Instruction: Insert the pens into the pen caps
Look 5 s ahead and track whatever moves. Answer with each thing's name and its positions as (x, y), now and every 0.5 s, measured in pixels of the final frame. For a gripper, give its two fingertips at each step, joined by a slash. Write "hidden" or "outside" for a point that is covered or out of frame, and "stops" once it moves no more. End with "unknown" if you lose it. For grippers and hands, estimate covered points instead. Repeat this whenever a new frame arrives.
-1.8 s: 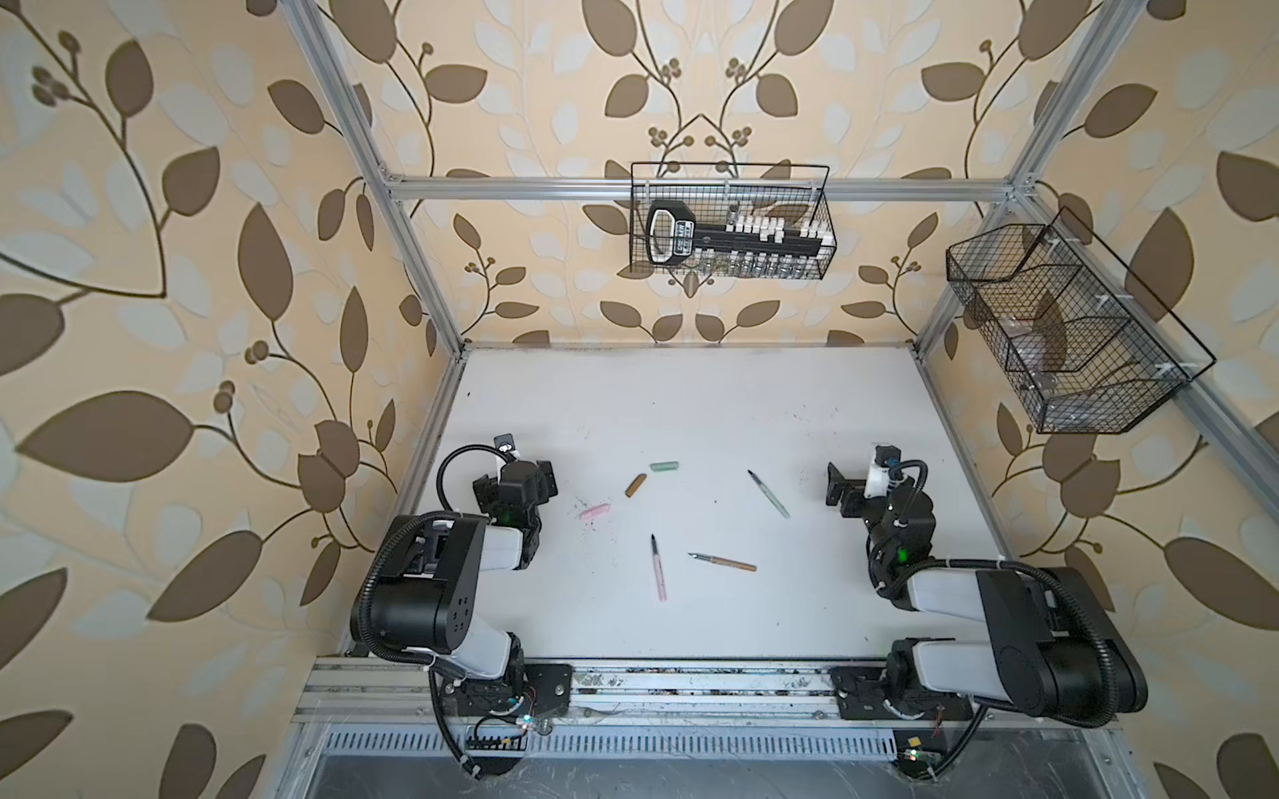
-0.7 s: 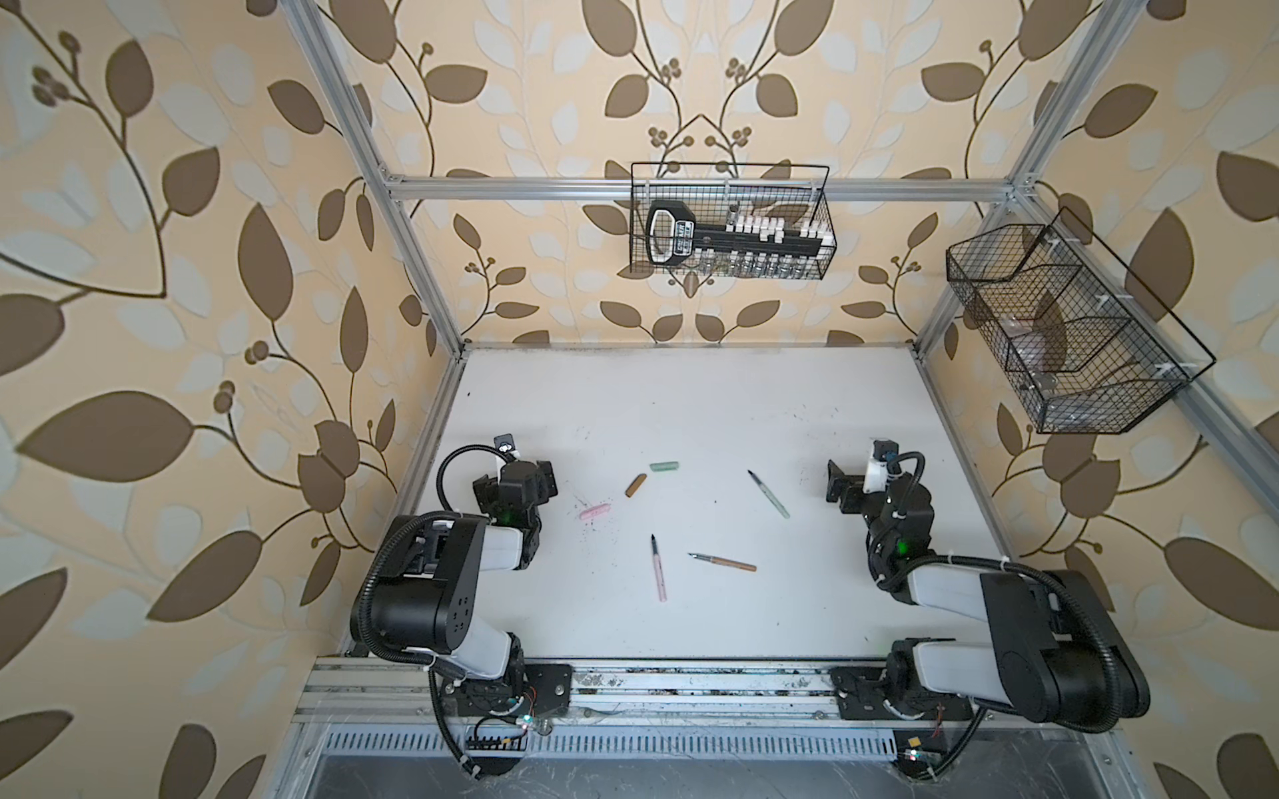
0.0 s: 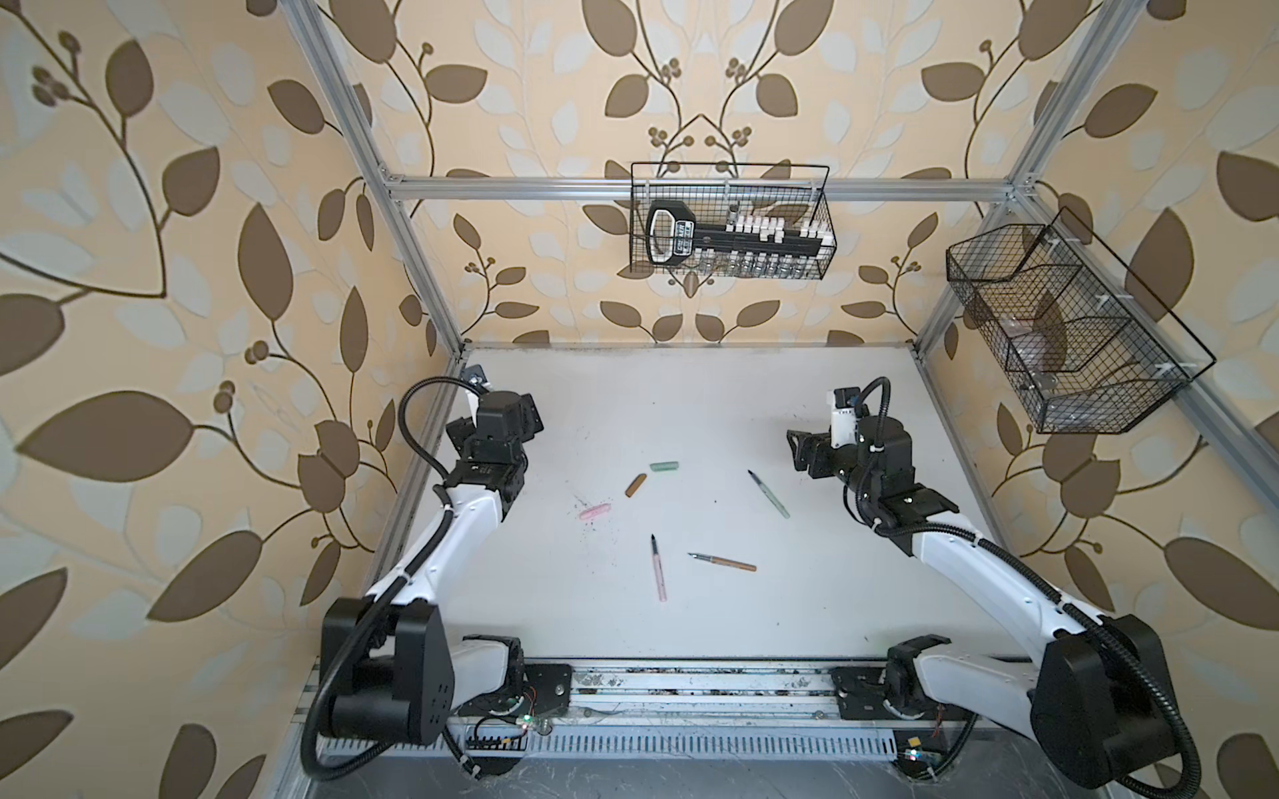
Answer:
pink pen: (658, 567) (658, 567) hidden hidden hidden hidden hidden hidden hidden (646, 571) (627, 575)
robot's left gripper: (467, 420)/(518, 401) (564, 501)/(611, 486) (645, 563)/(681, 558) (655, 581)/(682, 575) (654, 585)/(676, 578) (662, 579)/(677, 575) (657, 591)/(673, 587) (653, 590)/(668, 586) (648, 585)/(657, 583) (645, 585)/(650, 584) (623, 591)/(636, 591)
robot's right gripper: (789, 434)/(829, 429) (785, 441)/(825, 437) (786, 450)/(823, 448) (794, 463)/(829, 464) (793, 468)/(826, 470) (791, 471)/(824, 473) (791, 471)/(824, 473) (790, 473)/(822, 475) (789, 473)/(820, 475) (782, 475)/(812, 476) (758, 477)/(787, 472)

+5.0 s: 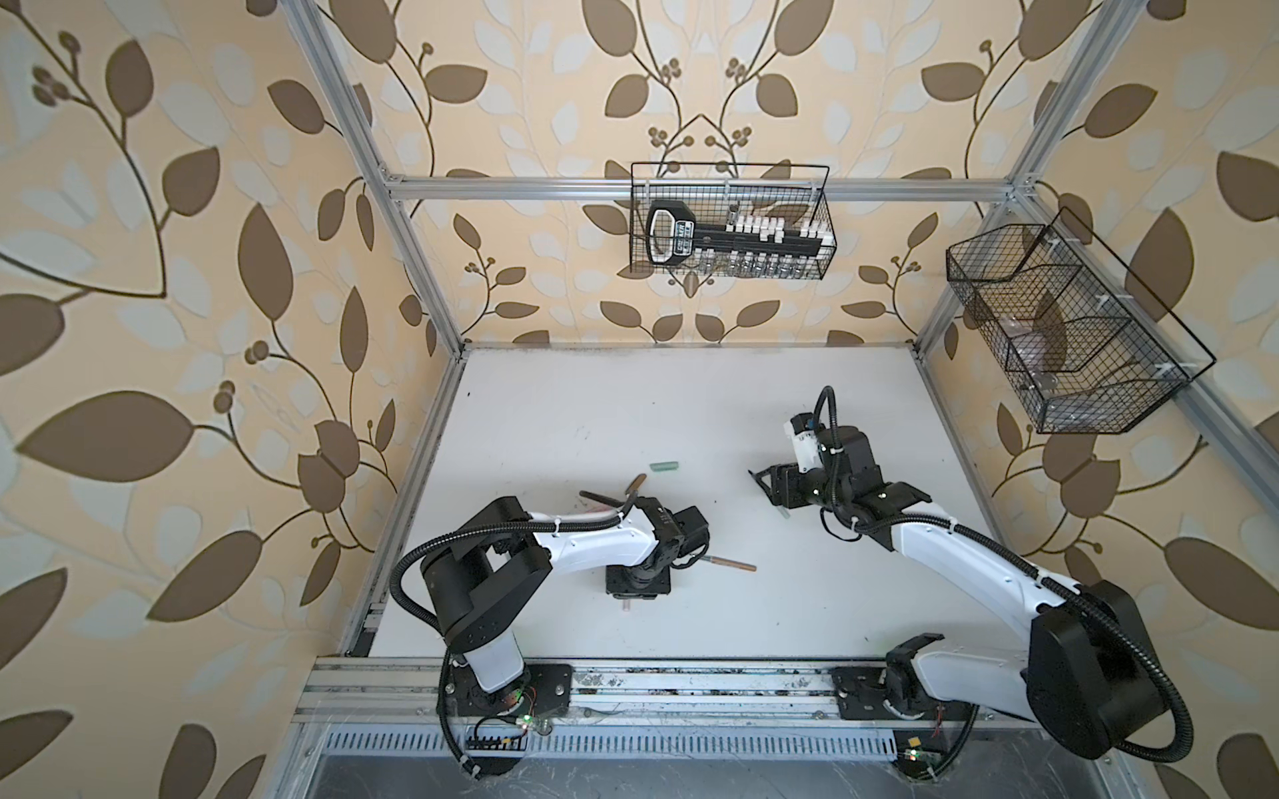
robot's left gripper: (623, 591)/(636, 591) (604, 583)/(633, 582) (602, 568)/(631, 564) (616, 564)/(641, 563) (621, 567)/(648, 567) (632, 599)/(660, 601) (637, 600)/(653, 600) (636, 599)/(641, 599) (628, 584)/(633, 584) (586, 550)/(590, 549) (551, 557)/(555, 556)
robot's right gripper: (758, 477)/(787, 472) (755, 474)/(785, 469) (756, 474)/(786, 469) (758, 474)/(789, 469) (758, 475)/(788, 470) (758, 475)/(788, 470) (756, 475)/(786, 470) (747, 475)/(775, 467) (716, 459)/(742, 446) (649, 475)/(668, 455) (592, 513)/(605, 485)

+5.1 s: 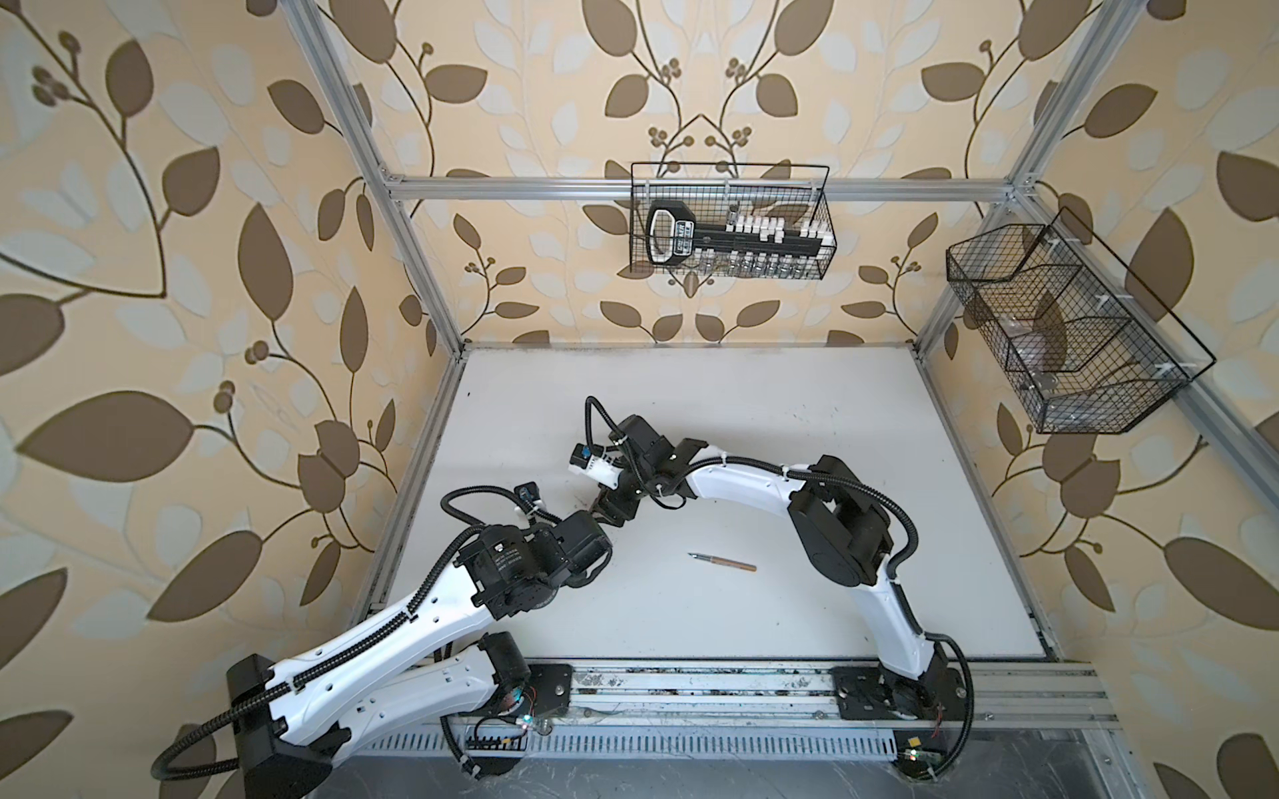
pink pen cap: hidden hidden hidden (611, 511) (671, 524) (675, 525) hidden hidden hidden hidden (685, 525)
robot's left gripper: (551, 557)/(555, 556) (547, 558)/(552, 556) (546, 557)/(550, 555) (551, 555)/(556, 553) (581, 551)/(585, 551) (607, 562)/(611, 562) (609, 570)/(613, 570) (608, 574)/(612, 574) (612, 576)/(616, 576) (616, 581)/(620, 581) (623, 584)/(627, 585)
robot's right gripper: (589, 517)/(601, 488) (588, 531)/(598, 502) (597, 519)/(604, 504) (618, 520)/(621, 516) (679, 545)/(697, 534) (686, 502)/(706, 494) (663, 524)/(677, 514) (668, 530)/(680, 521) (673, 525)/(682, 519) (678, 528)/(691, 519) (682, 513)/(697, 506)

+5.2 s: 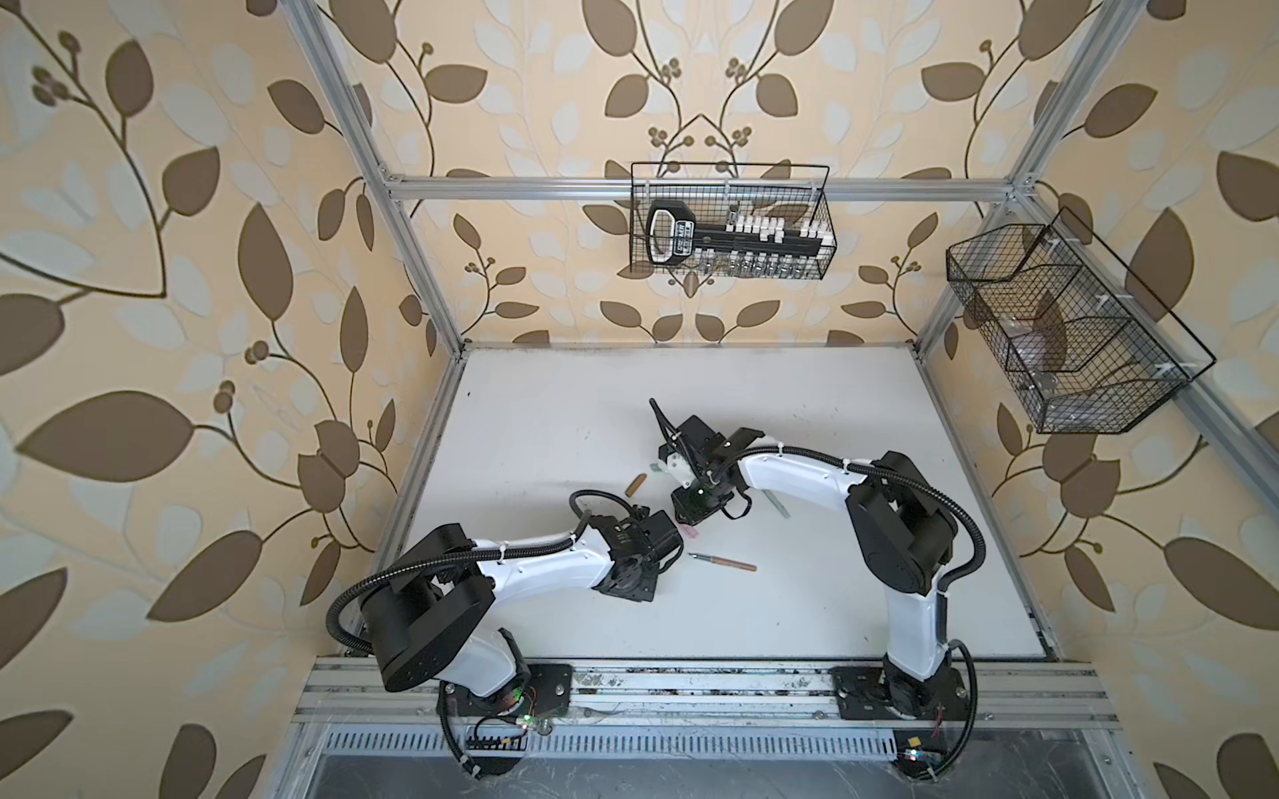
pink pen cap: (685, 525) (686, 525) (688, 525) (690, 525) (691, 523) (691, 523) (696, 521) (703, 512) (707, 501) (707, 492) (715, 463)
robot's left gripper: (624, 583)/(638, 586) (609, 580)/(641, 588) (609, 580)/(639, 589) (608, 571)/(642, 580) (598, 569)/(634, 576) (598, 577)/(634, 582) (600, 579)/(635, 583) (608, 588)/(634, 593) (619, 588)/(633, 592) (621, 589)/(624, 590) (642, 548)/(645, 549)
robot's right gripper: (679, 519)/(692, 511) (681, 523)/(692, 516) (682, 522)/(691, 517) (682, 528)/(692, 521) (684, 525)/(691, 520) (683, 525)/(690, 520) (684, 523)/(688, 521) (704, 503)/(706, 502) (702, 499)/(704, 498) (704, 487)/(706, 487) (711, 467)/(714, 467)

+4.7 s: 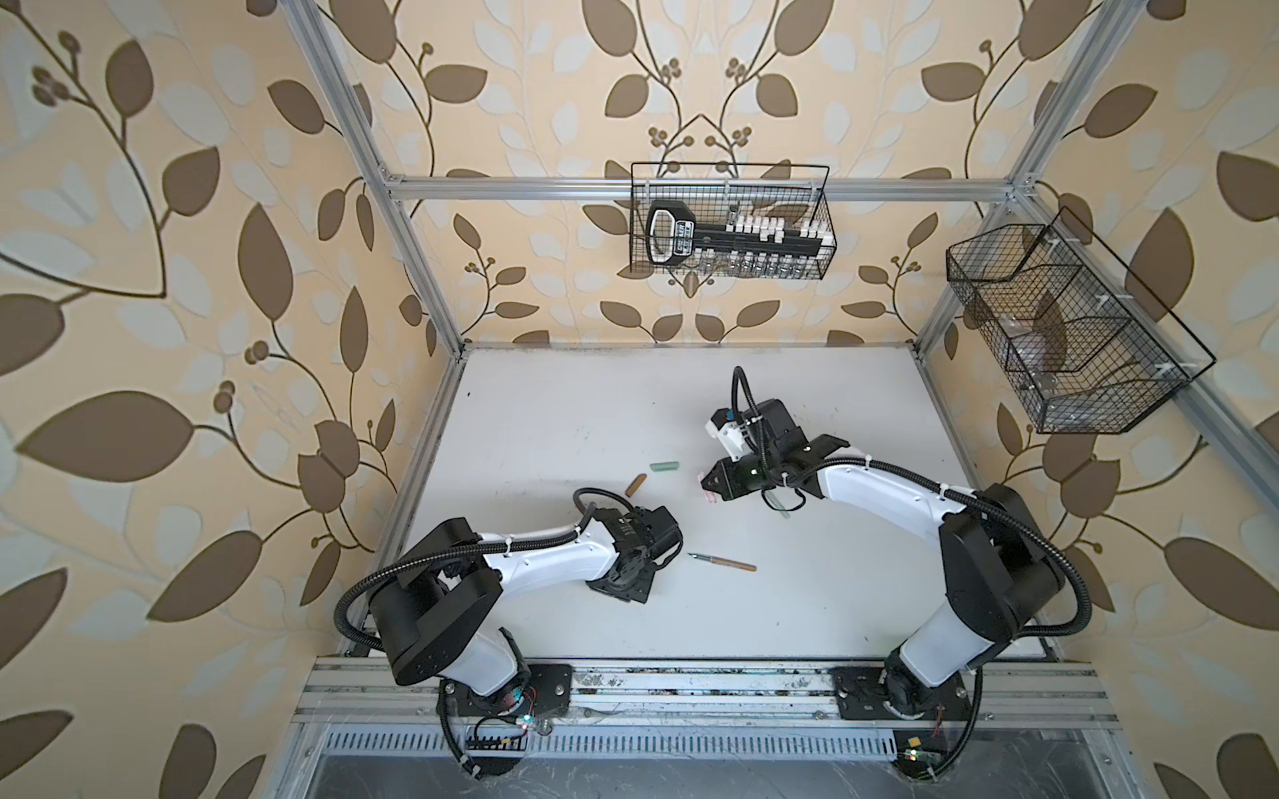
pink pen cap: (707, 489) (719, 450) (726, 428) (733, 407) (719, 380) (716, 368) (702, 370) (684, 376) (678, 381) stops
robot's left gripper: (621, 586)/(625, 587) (654, 524)/(658, 525) (682, 478)/(686, 480) (689, 467)/(692, 468) (689, 467)/(692, 469) (671, 465)/(674, 467) stops
robot's right gripper: (704, 484)/(707, 483) (718, 449)/(720, 448) (735, 413)/(736, 413) (734, 402)/(736, 401) (722, 373)/(724, 372) (714, 367)/(716, 366) (708, 360)/(709, 359) (686, 369)/(688, 368) (680, 374)/(682, 373) (682, 379)/(684, 378) (680, 387)/(682, 385)

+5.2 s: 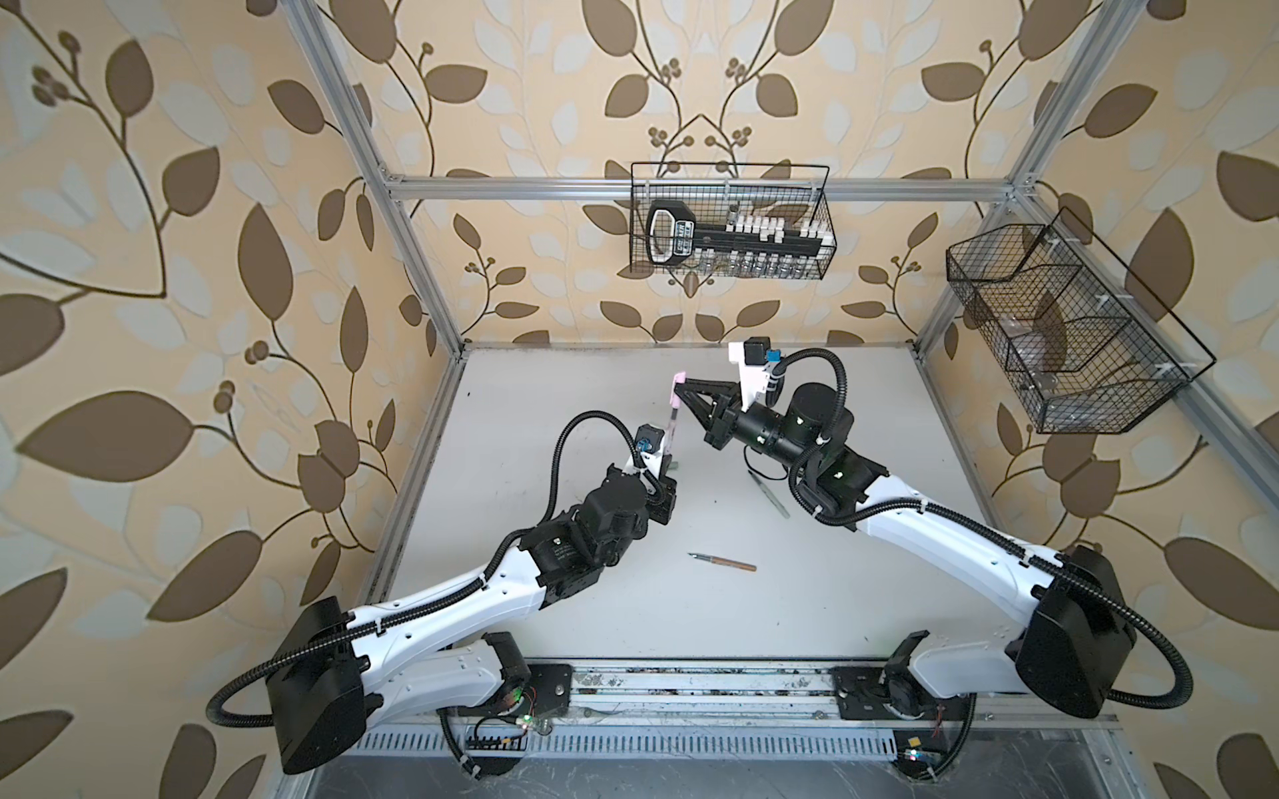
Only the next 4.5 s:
robot's left gripper: (665, 456)/(669, 458) (666, 457)/(669, 458) (669, 452)/(672, 454) (669, 454)/(672, 455) (671, 454)/(673, 456) (671, 455)/(674, 456) (671, 454)/(674, 455) (674, 455)/(676, 456) (680, 442)/(683, 444) (683, 434)/(686, 435)
robot's right gripper: (678, 387)/(680, 385) (683, 388)/(685, 386) (680, 396)/(682, 394) (694, 369)/(696, 367) (689, 372)/(691, 370) (687, 375)/(689, 373) (684, 385)/(687, 384) (688, 391)/(690, 389) (693, 391)/(696, 389) (707, 403)/(723, 389)

